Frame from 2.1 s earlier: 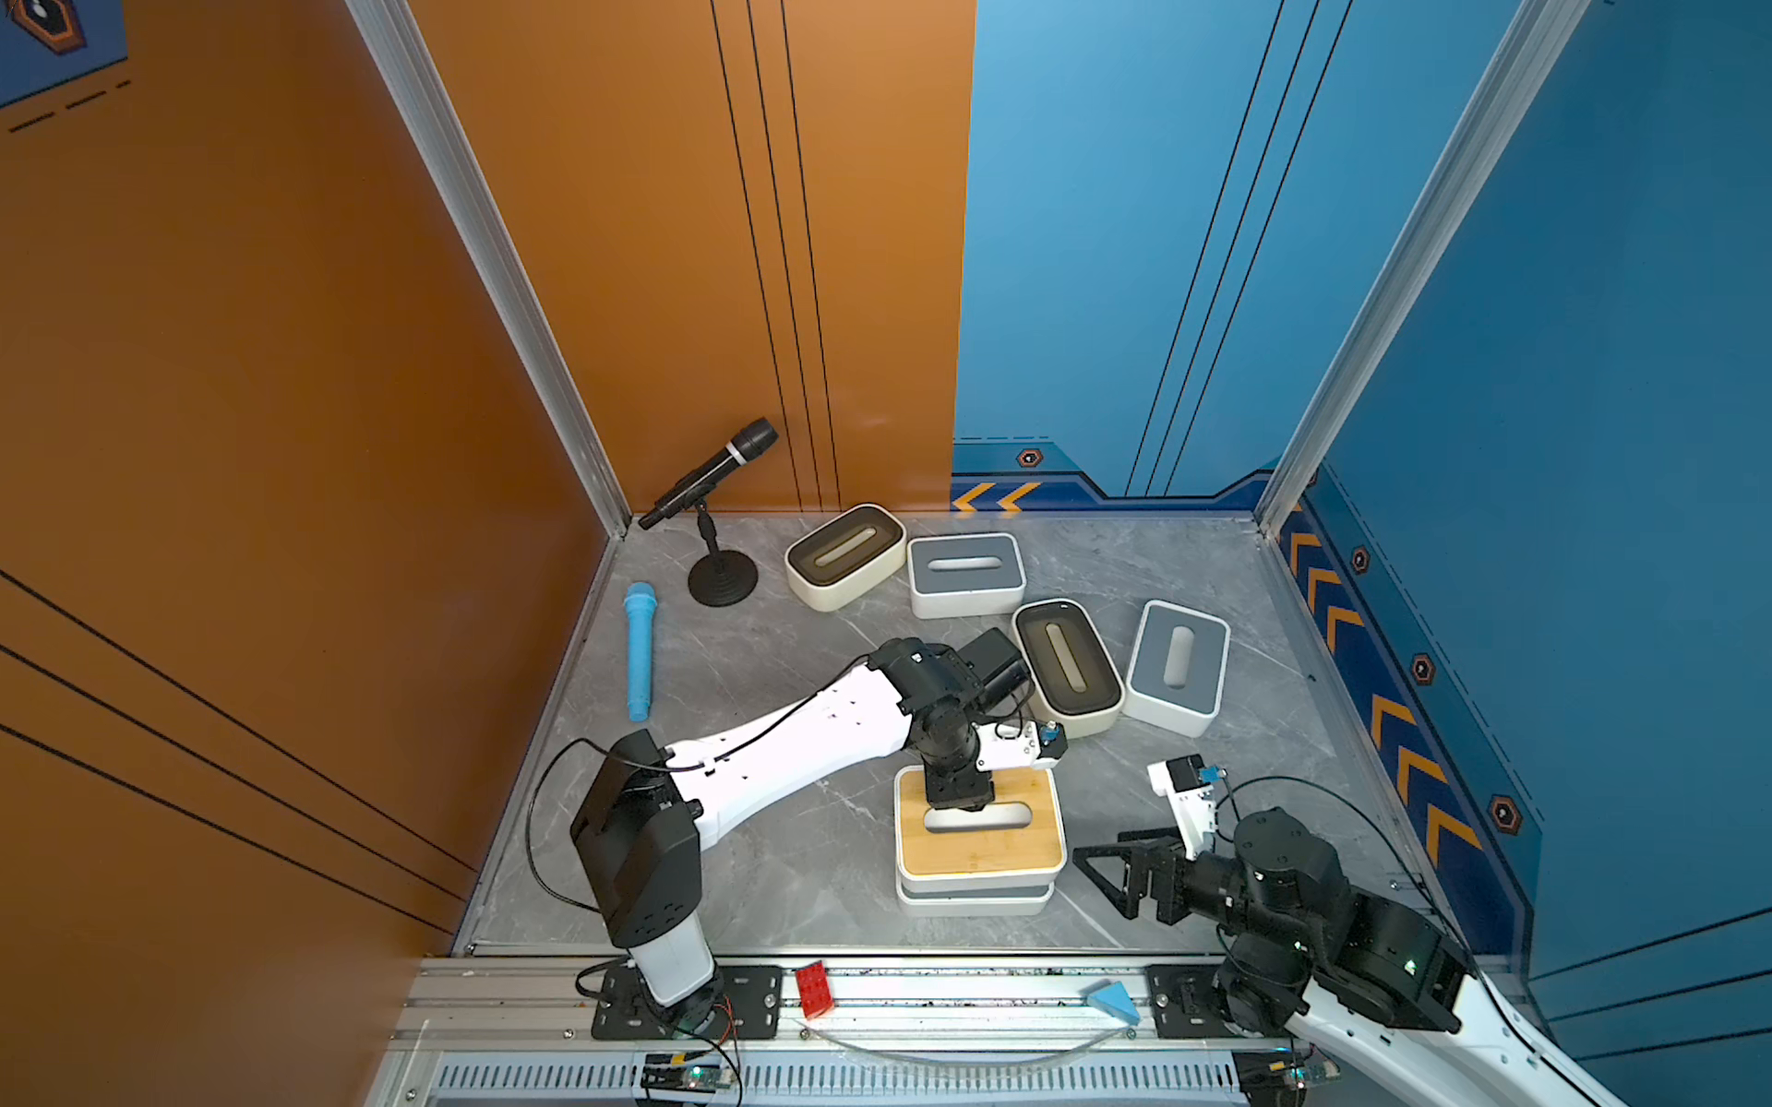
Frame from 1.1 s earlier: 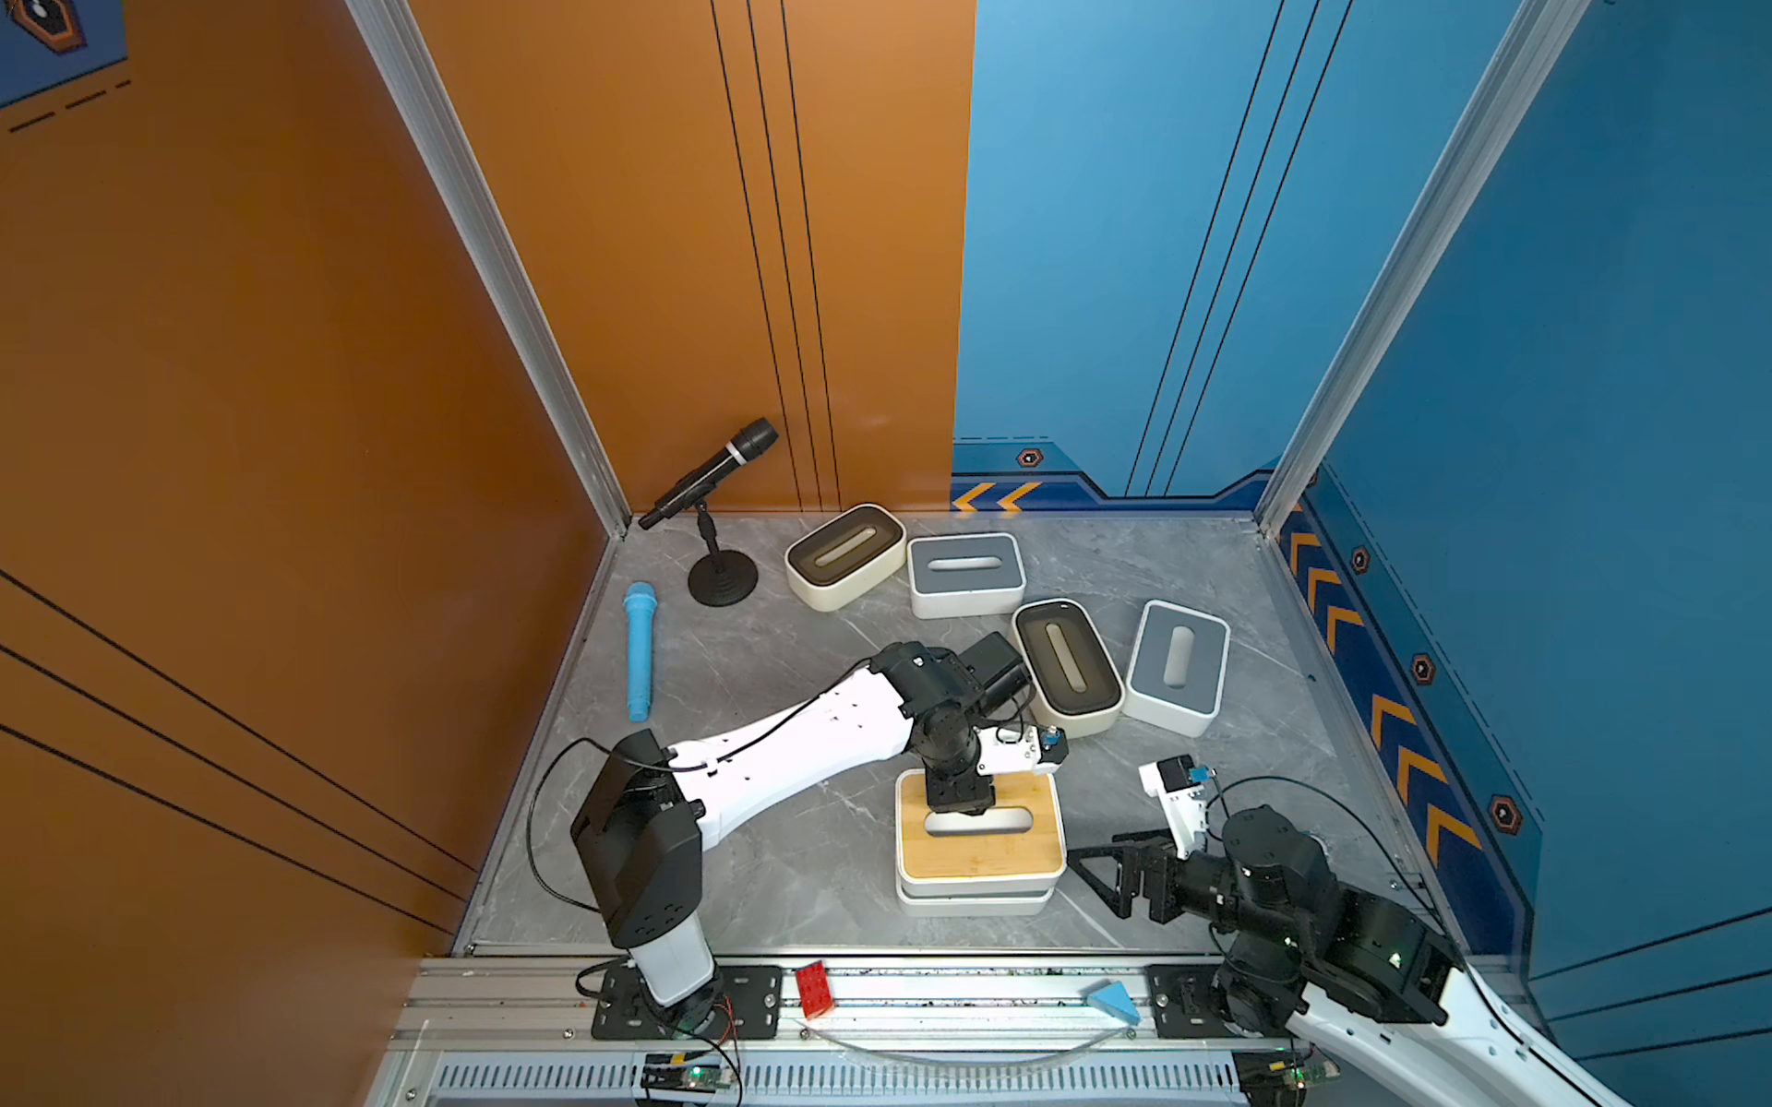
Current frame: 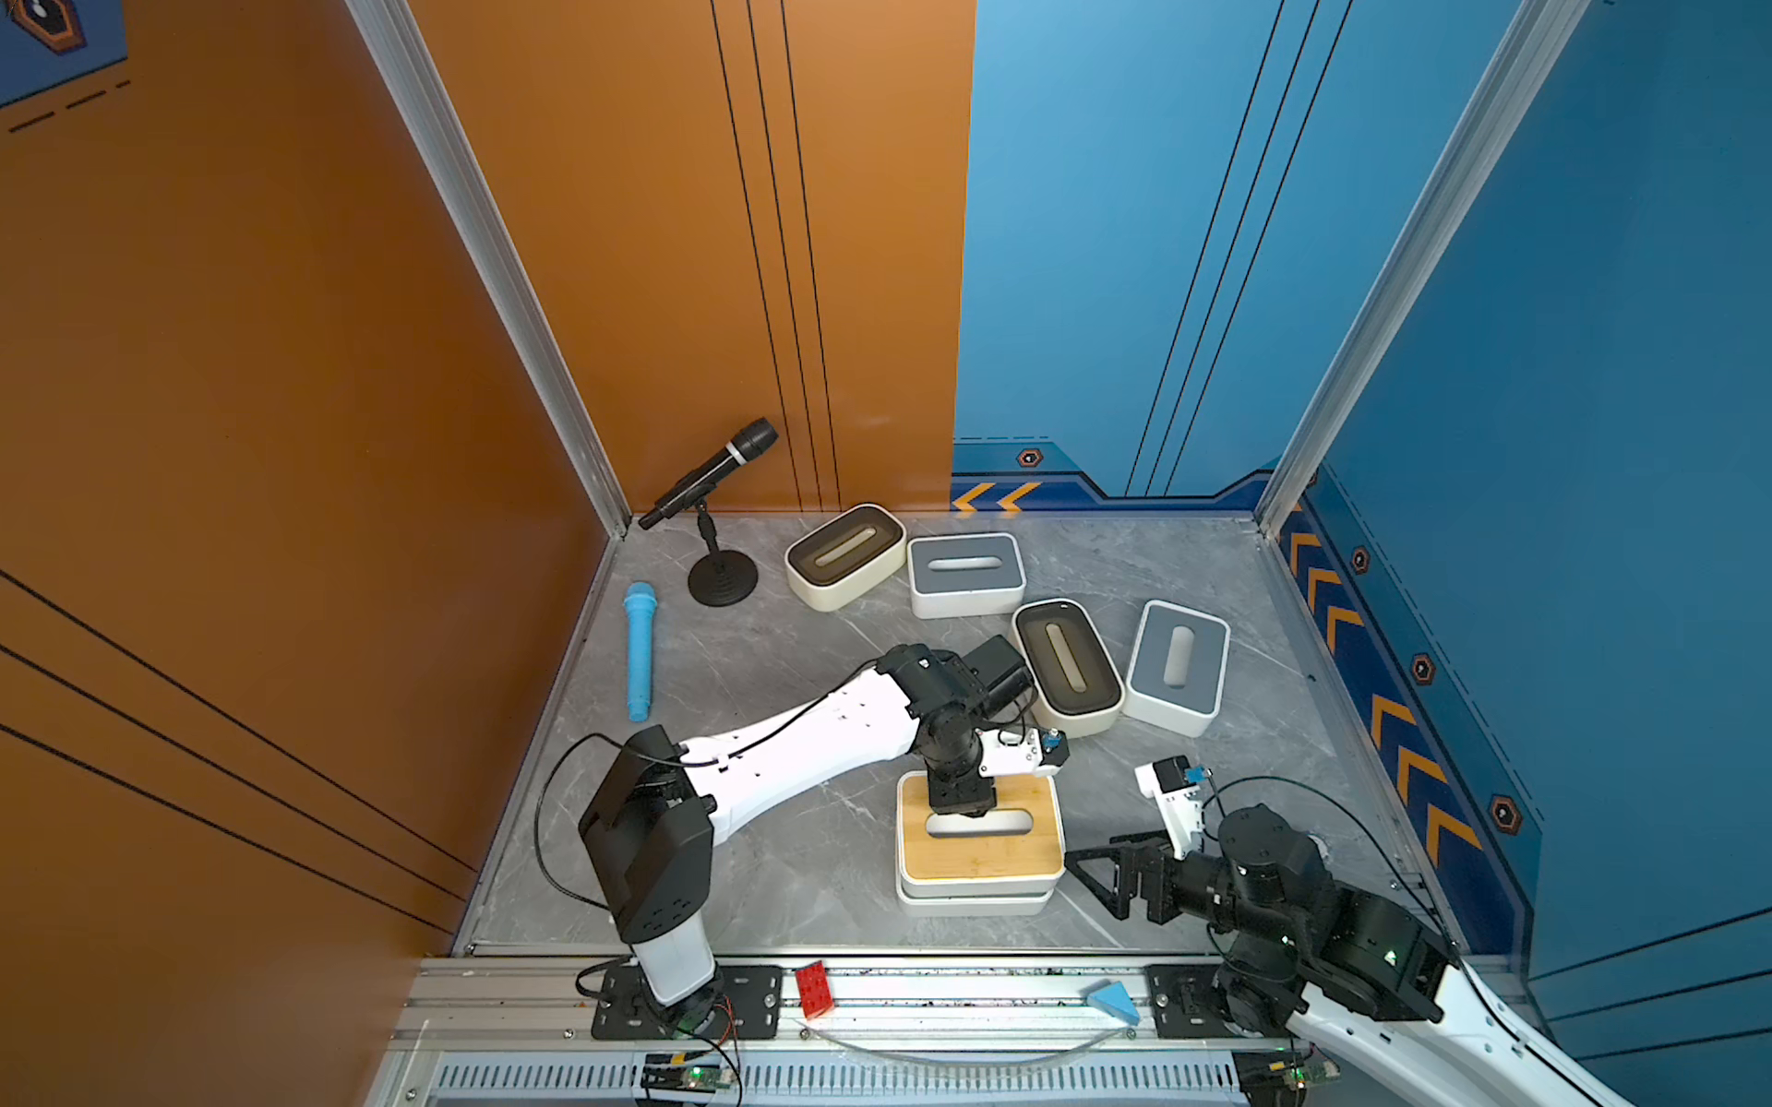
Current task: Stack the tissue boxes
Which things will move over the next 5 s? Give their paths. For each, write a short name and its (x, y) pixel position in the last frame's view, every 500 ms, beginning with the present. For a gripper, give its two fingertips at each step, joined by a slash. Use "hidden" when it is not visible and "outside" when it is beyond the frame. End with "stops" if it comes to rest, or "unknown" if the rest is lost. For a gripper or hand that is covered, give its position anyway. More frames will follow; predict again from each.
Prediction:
robot's right gripper: (1066, 861)/(1110, 846) (1065, 862)/(1110, 848) (1066, 862)/(1110, 848) (1065, 862)/(1110, 848) (1063, 861)/(1107, 847) (1060, 859)/(1104, 845) (1060, 860)/(1104, 846) (1059, 861)/(1104, 847) (1056, 859)/(1101, 846) (1056, 850)/(1103, 838) (1064, 819)/(1115, 813)

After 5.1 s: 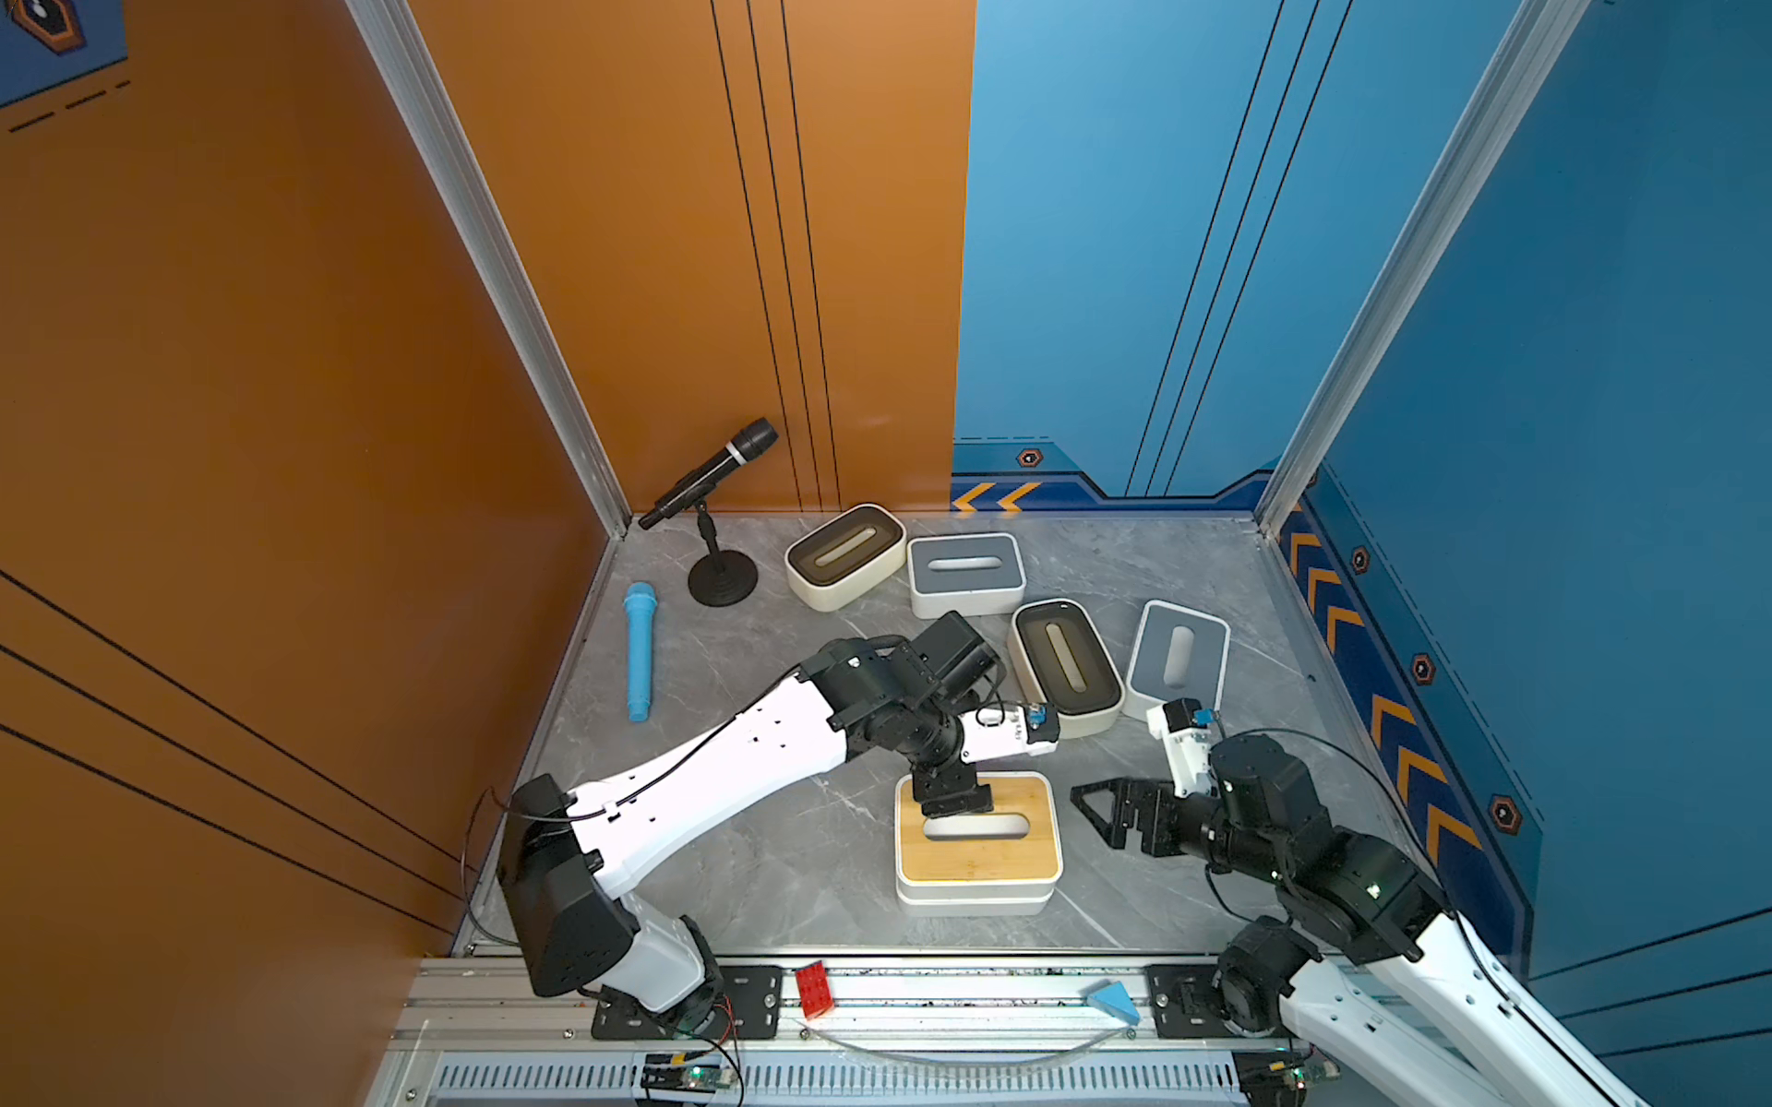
white tissue box with grey lid: (1177, 667) (1177, 667) (1177, 667) (1177, 667) (1177, 667) (1178, 669) (1181, 671) (1178, 673) (1170, 673) (1126, 664) (1065, 677)
robot's left gripper: (978, 743)/(985, 806) (972, 664)/(1010, 729) (950, 633)/(1003, 654) (959, 636)/(1008, 653) (963, 637)/(1011, 655) (969, 642)/(1014, 659) (972, 642)/(1016, 660) (967, 628)/(1011, 647) (965, 636)/(1016, 669) (847, 741)/(899, 775) (825, 781)/(873, 810)
robot's right gripper: (1072, 795)/(1128, 796) (1179, 684)/(1252, 716) (1201, 675)/(1257, 697) (1191, 656)/(1234, 669) (1187, 665)/(1230, 678) (1186, 671)/(1226, 682) (1190, 672)/(1223, 681) (1223, 668)/(1258, 679) (1186, 672)/(1223, 673) (1142, 668)/(1175, 657) (1080, 675)/(1105, 653)

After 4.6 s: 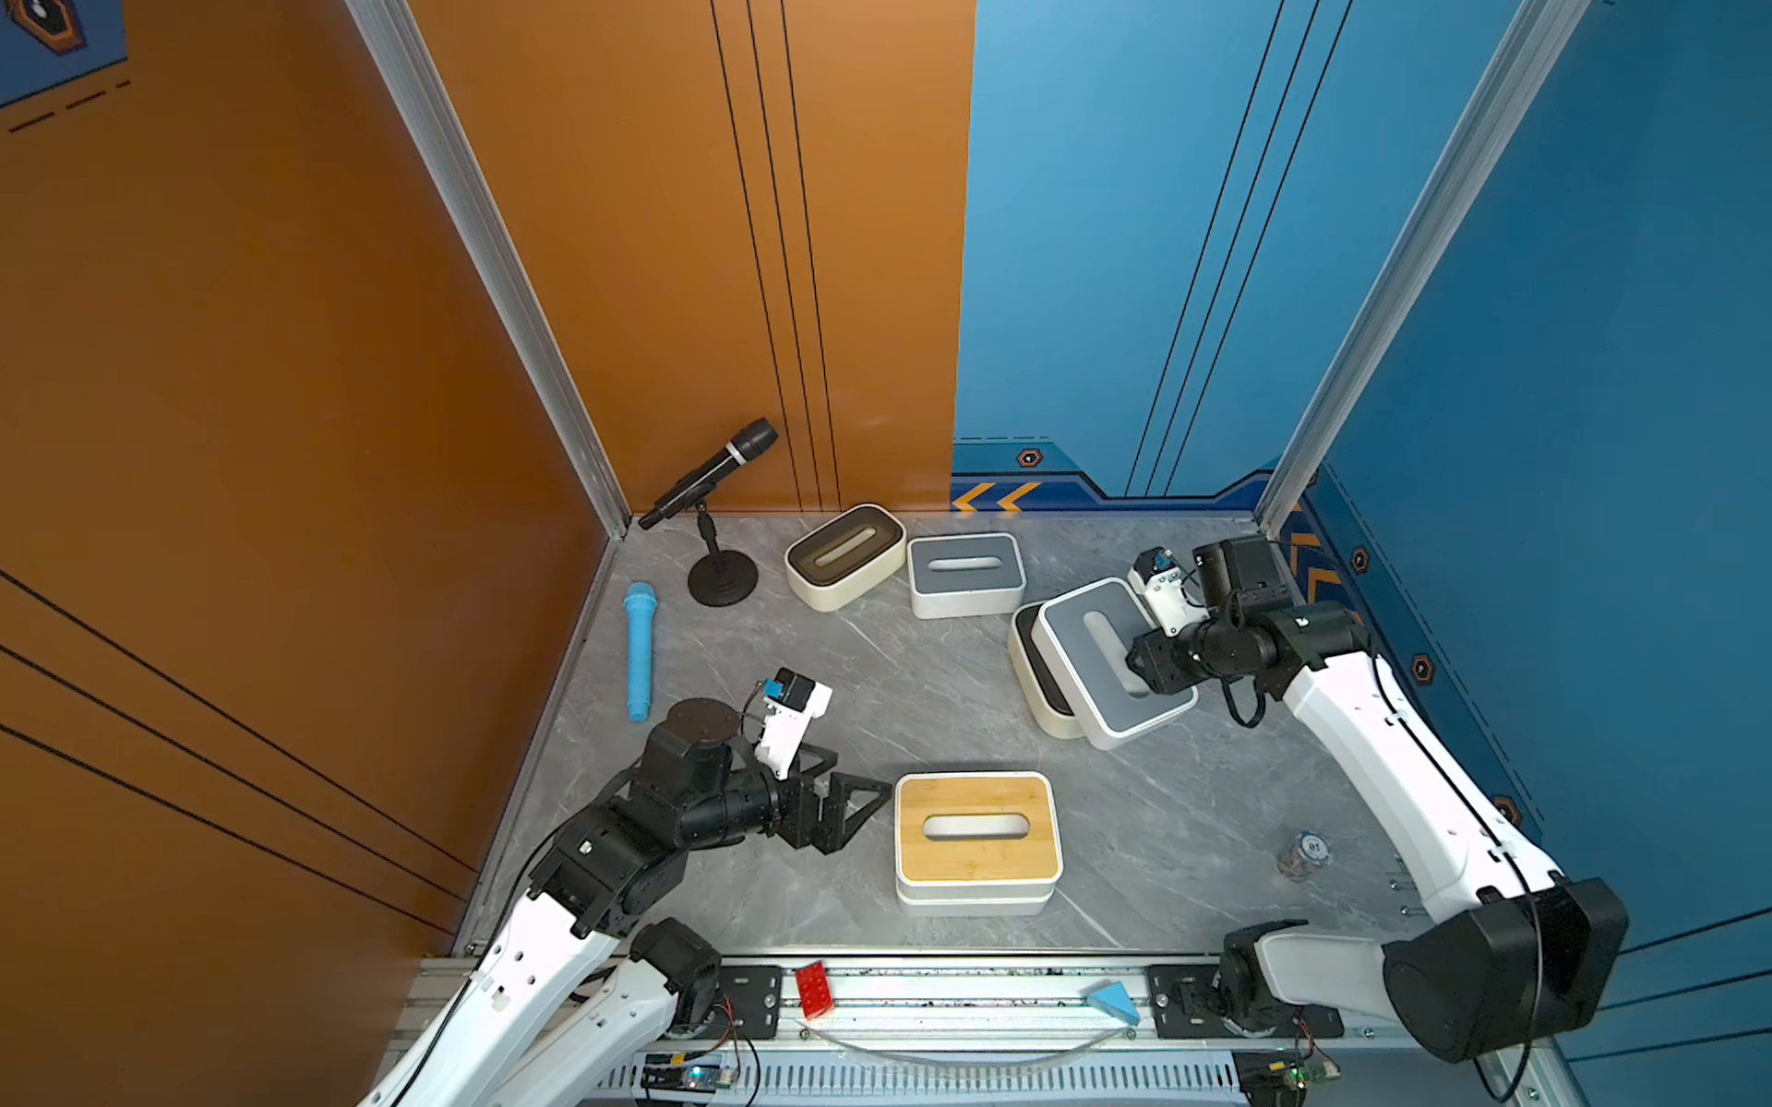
white tissue box with grey lid: (1116, 661) (1052, 681) (1031, 722) (1019, 742) (1008, 757) (997, 772) (993, 788) (995, 803) stops
robot's left gripper: (838, 759)/(889, 789) (825, 782)/(873, 811) (832, 792)/(877, 825) (835, 797)/(879, 834) (841, 801)/(881, 840) (847, 800)/(886, 840) (852, 802)/(890, 842) stops
robot's right gripper: (1132, 662)/(1164, 649) (1071, 671)/(1093, 647) (1043, 715)/(1053, 681) (1029, 723)/(1034, 685) (1016, 739)/(1017, 700) (1008, 752)/(1006, 711) (1005, 764)/(1002, 723) (1003, 780)/(999, 739) stops

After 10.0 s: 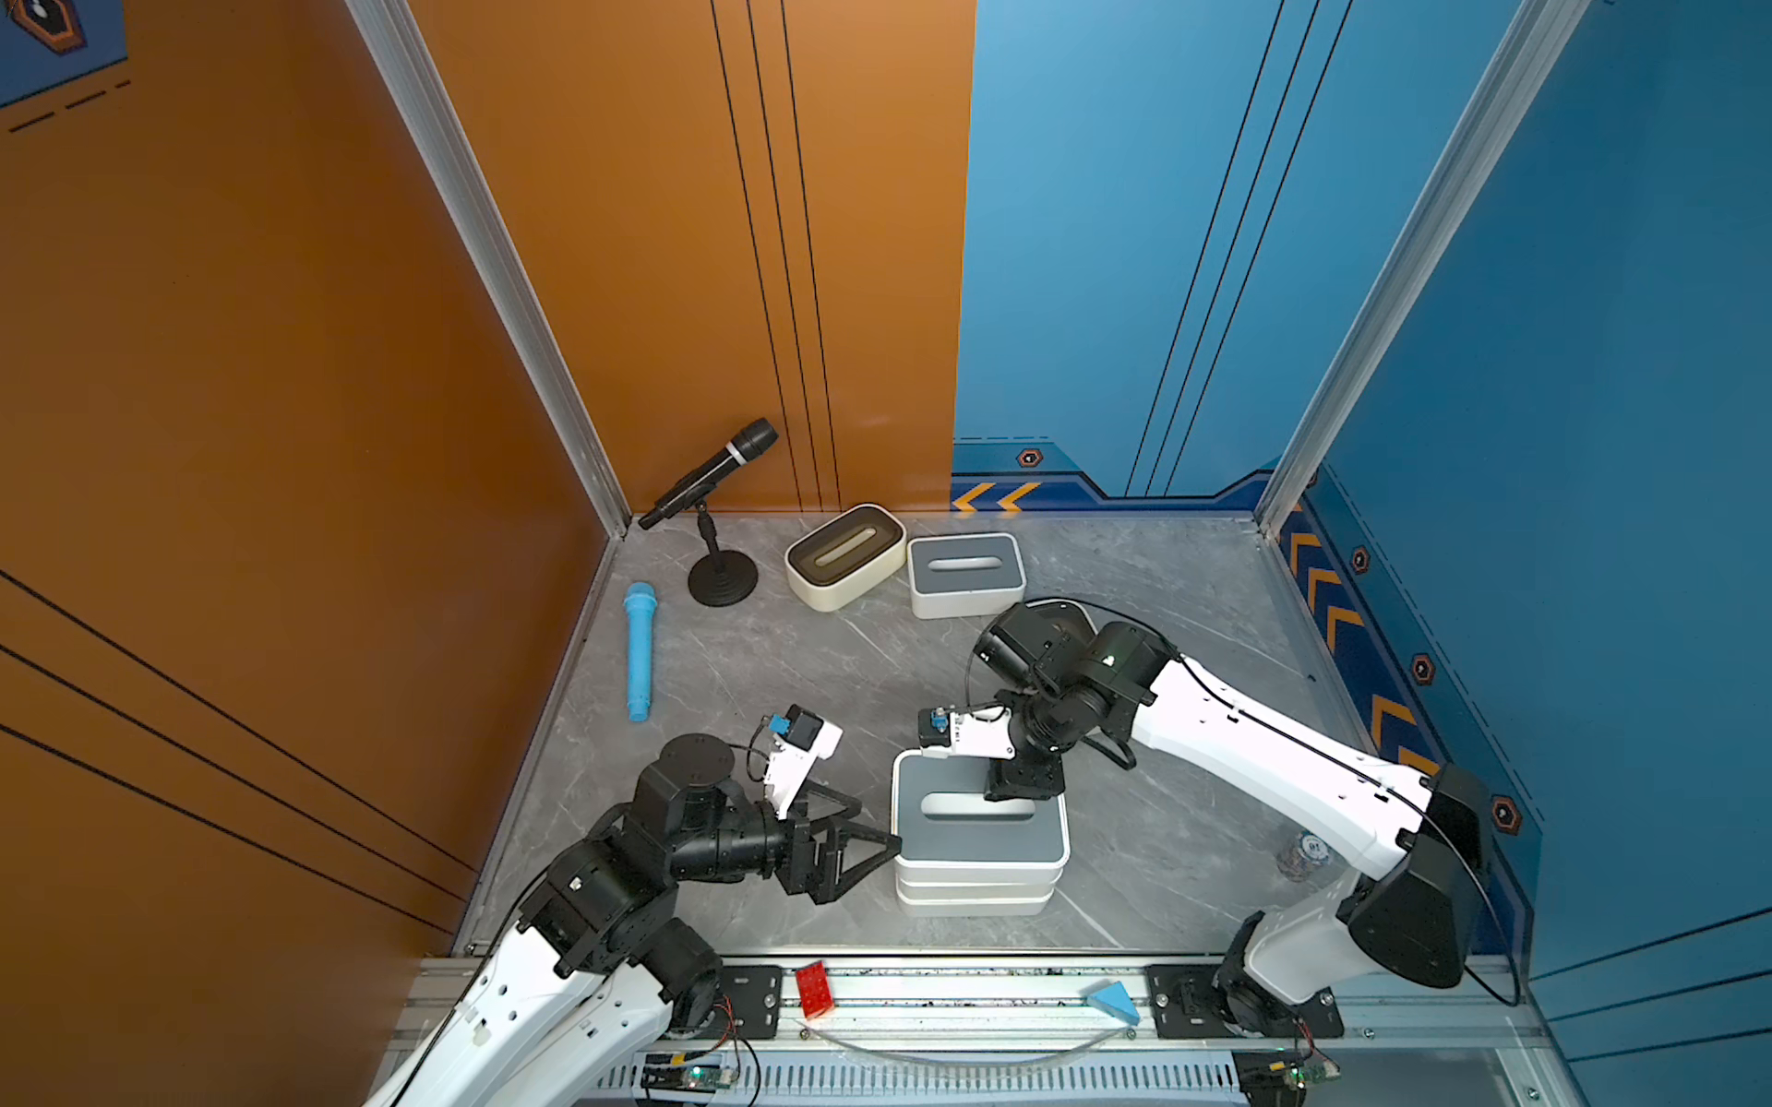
robot's left gripper: (862, 809)/(900, 845) (863, 809)/(900, 845) (863, 809)/(900, 845) (863, 809)/(901, 844) (863, 809)/(901, 844) (863, 809)/(901, 844) (863, 809)/(901, 844) (835, 791)/(882, 824) (849, 640)/(917, 663) (941, 569)/(966, 610) (943, 552)/(954, 592)
robot's right gripper: (990, 797)/(987, 755) (990, 794)/(988, 752) (991, 794)/(988, 751) (992, 800)/(988, 745) (993, 802)/(988, 744) (992, 805)/(987, 745) (998, 777)/(1000, 707) (1011, 783)/(1032, 697) (1083, 614)/(1139, 617) (1071, 642)/(1124, 656) (1068, 637)/(1117, 645)

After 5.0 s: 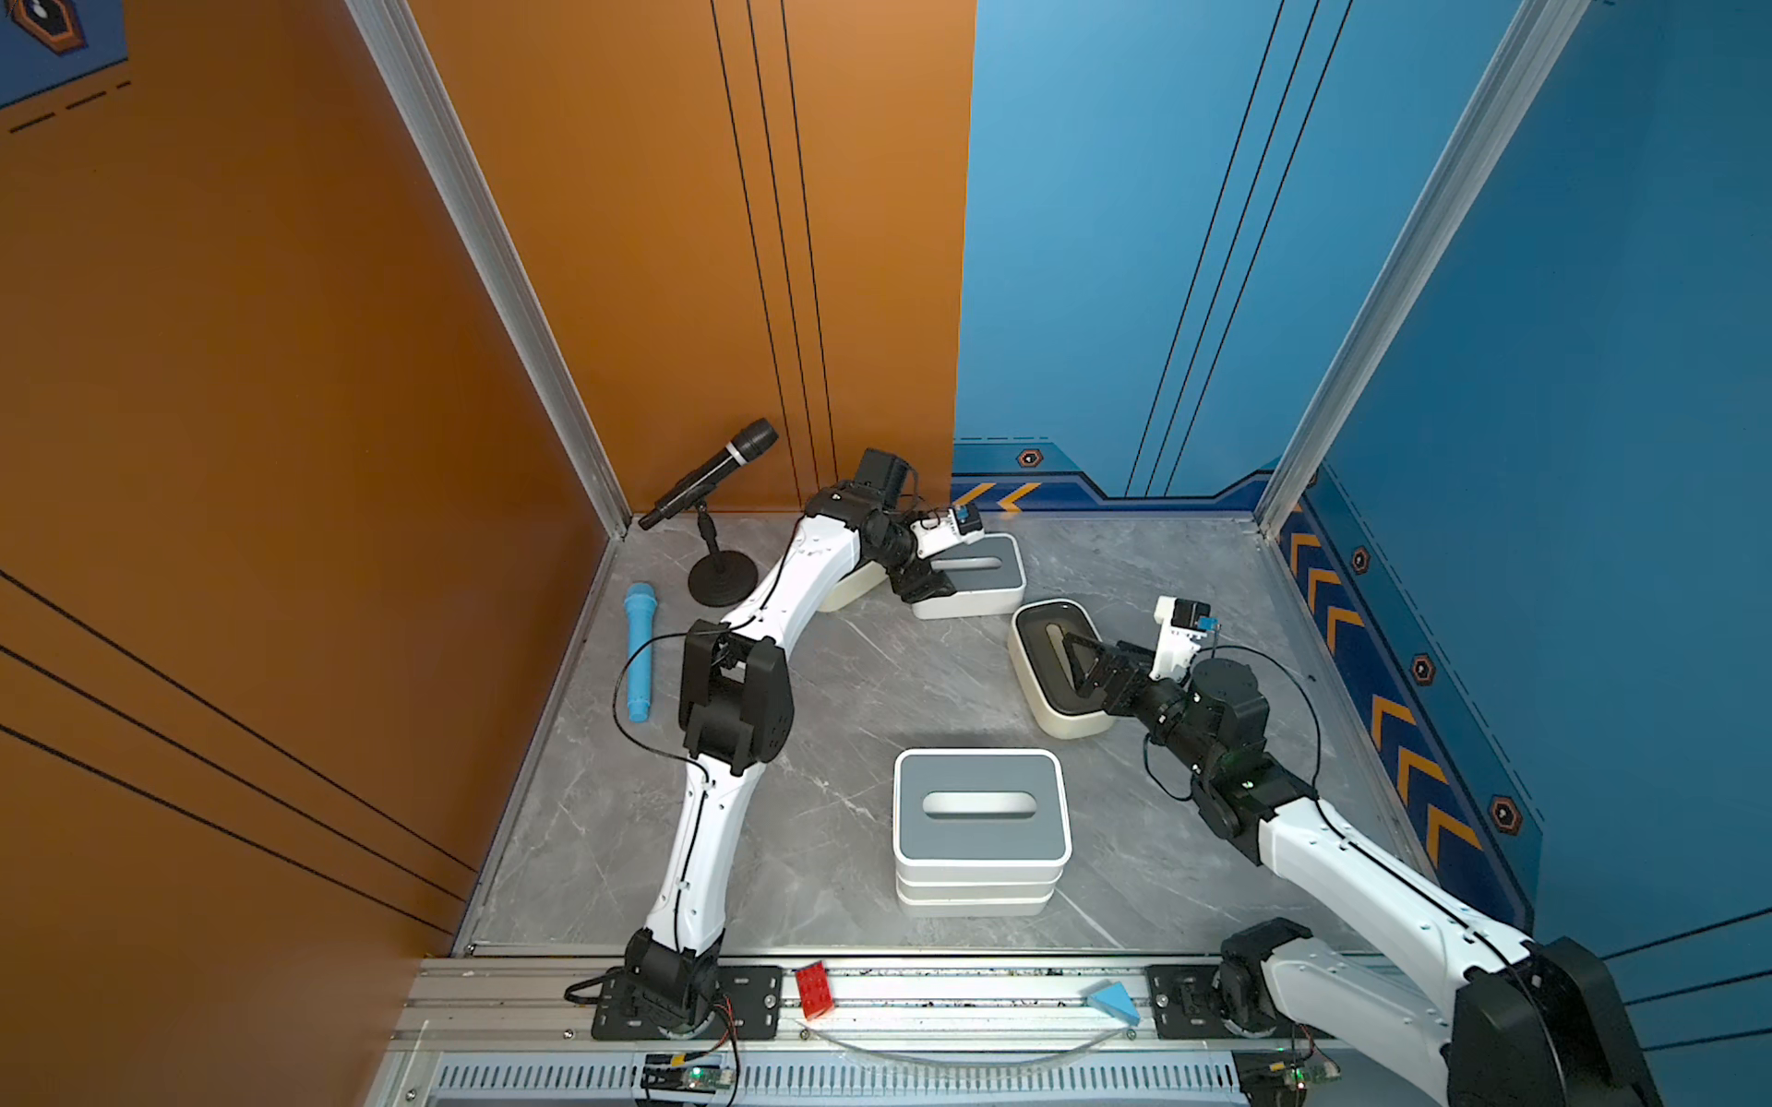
white tissue box with grey lid: (966, 573) (966, 573) (966, 573) (966, 573) (967, 573) (969, 573) (967, 575) (970, 576) (970, 562) (964, 550) (924, 562)
robot's left gripper: (943, 552)/(954, 592) (949, 561)/(962, 599) (949, 567)/(964, 603) (957, 570)/(971, 603) (969, 566)/(981, 589) (968, 564)/(986, 593) (970, 567)/(984, 589) (975, 567)/(991, 587) (985, 559)/(1003, 577) (972, 537)/(993, 558) (931, 552)/(953, 576)
robot's right gripper: (1068, 637)/(1117, 645) (1067, 636)/(1116, 644) (1066, 637)/(1115, 645) (1063, 640)/(1111, 647) (1063, 640)/(1111, 647) (1061, 641)/(1109, 647) (1060, 642)/(1107, 648) (1060, 642)/(1107, 648) (1058, 644)/(1105, 650) (1050, 647)/(1094, 653) (1035, 645)/(1073, 647)

